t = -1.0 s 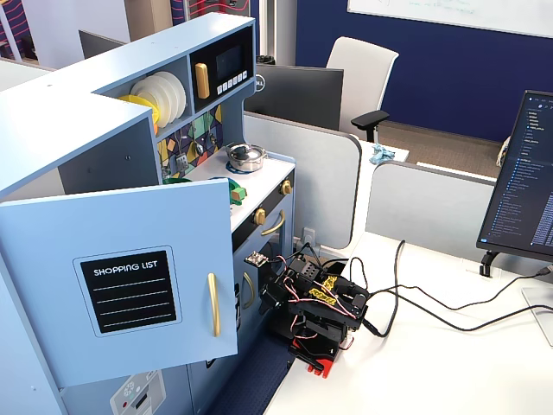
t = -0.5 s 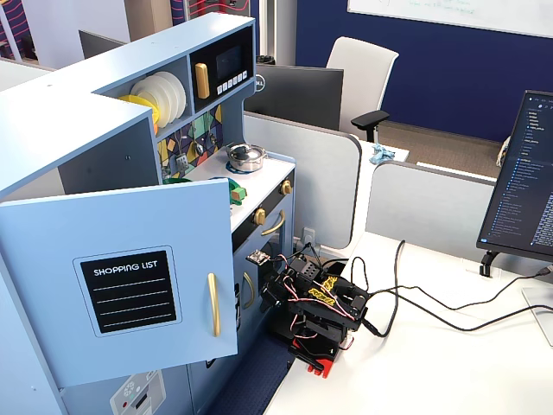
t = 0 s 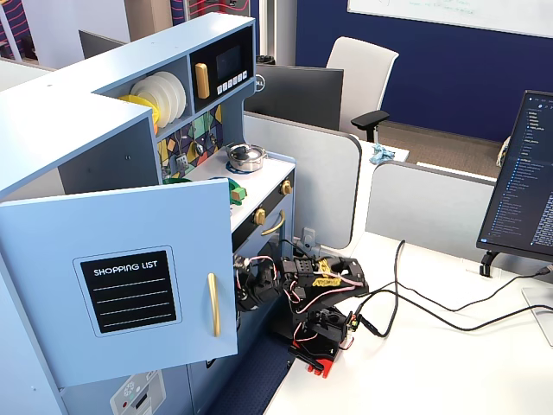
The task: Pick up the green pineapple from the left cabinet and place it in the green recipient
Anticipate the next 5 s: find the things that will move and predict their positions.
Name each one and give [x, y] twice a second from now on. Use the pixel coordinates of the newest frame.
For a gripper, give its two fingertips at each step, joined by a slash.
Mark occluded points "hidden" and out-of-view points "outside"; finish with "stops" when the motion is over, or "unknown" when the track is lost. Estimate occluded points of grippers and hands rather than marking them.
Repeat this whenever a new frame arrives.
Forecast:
green toy pineapple: hidden hidden hidden hidden hidden hidden hidden hidden [200, 171] [178, 169] hidden
black robot gripper: [216, 303]/[216, 296] [190, 292]/[190, 275] [175, 295]/[175, 274] [158, 299]/[158, 279] [146, 300]/[146, 283] [137, 301]/[137, 289] [159, 294]/[159, 282] [199, 233]/[201, 222] [189, 180]/[196, 171] [166, 179]/[175, 170] [169, 183]/[179, 171]

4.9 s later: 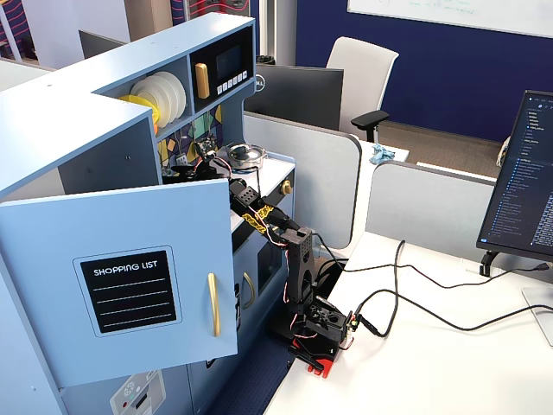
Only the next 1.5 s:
black robot gripper: [163, 180]/[174, 168] [190, 195]/[198, 182] [237, 282]/[239, 277] [259, 314]/[262, 310]

